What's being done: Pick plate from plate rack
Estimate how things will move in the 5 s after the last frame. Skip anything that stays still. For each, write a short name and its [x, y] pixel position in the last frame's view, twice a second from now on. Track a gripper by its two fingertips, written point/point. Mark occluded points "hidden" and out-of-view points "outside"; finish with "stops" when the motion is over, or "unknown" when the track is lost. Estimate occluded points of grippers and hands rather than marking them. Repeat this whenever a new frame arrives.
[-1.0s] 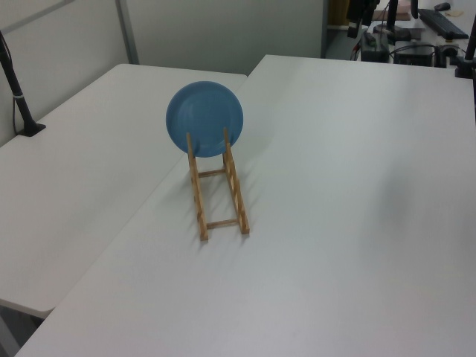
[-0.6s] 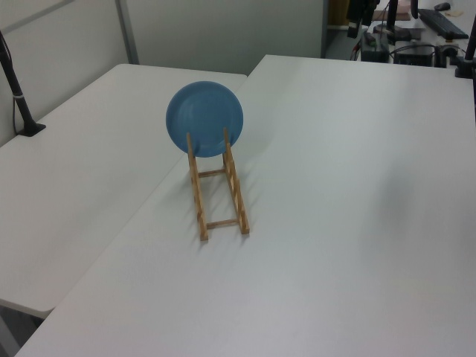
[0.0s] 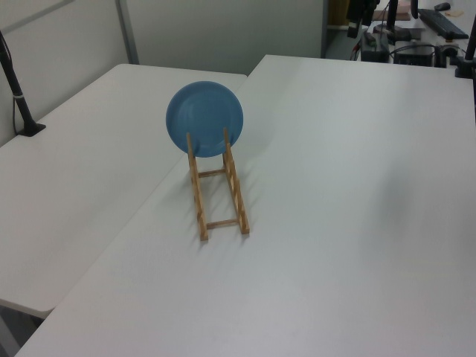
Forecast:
black robot gripper: [352, 36]/[365, 25] [352, 36]/[365, 25] [352, 38]/[365, 26] [350, 43]/[358, 30] [314, 37]/[326, 25] [266, 54]/[284, 44] [235, 64]/[257, 56] [214, 77]/[233, 68] [206, 88]/[218, 80] [205, 93]/[215, 85] [208, 93]/[214, 88]

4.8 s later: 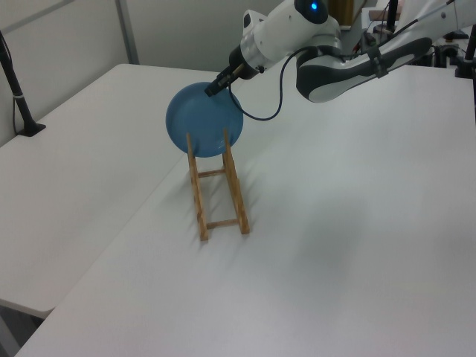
blue plate: [205, 119] [194, 115] [186, 106] [194, 82] [219, 75] [293, 88] [354, 98] [361, 130] [350, 153] [340, 163] [340, 167]
black robot gripper: [207, 94]/[214, 88] [210, 92]/[214, 89] [211, 84]/[213, 83] [220, 61]/[222, 60] [244, 49]/[246, 47] [306, 58]/[307, 55] [351, 69]/[352, 66] [355, 105]/[356, 102] [346, 129]/[347, 126] [339, 145]/[339, 142] [332, 134]/[336, 125]

